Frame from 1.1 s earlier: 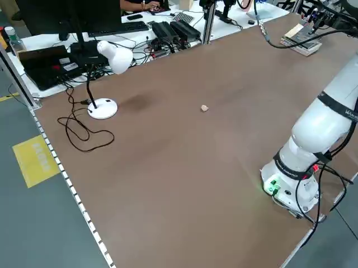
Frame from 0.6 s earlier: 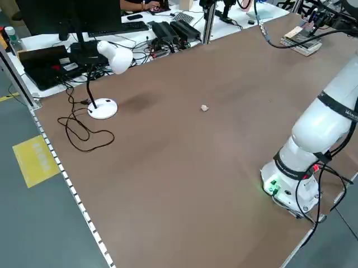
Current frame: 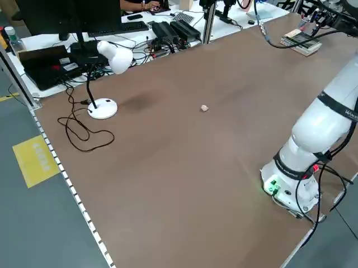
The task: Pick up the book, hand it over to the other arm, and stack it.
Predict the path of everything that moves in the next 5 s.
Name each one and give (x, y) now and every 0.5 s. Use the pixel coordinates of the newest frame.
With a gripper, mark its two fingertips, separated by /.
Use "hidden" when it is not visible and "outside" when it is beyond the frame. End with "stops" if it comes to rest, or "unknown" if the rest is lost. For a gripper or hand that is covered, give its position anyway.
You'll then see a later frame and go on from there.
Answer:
left gripper: (205, 19)/(225, 17) (205, 16)/(225, 14) (205, 12)/(225, 11) (205, 9)/(224, 7) (205, 8)/(224, 6) (204, 7)/(224, 5) (204, 6)/(224, 4) stops
right gripper: (309, 23)/(312, 35) (308, 21)/(314, 30) (307, 18)/(315, 26) (307, 16)/(317, 21) stops

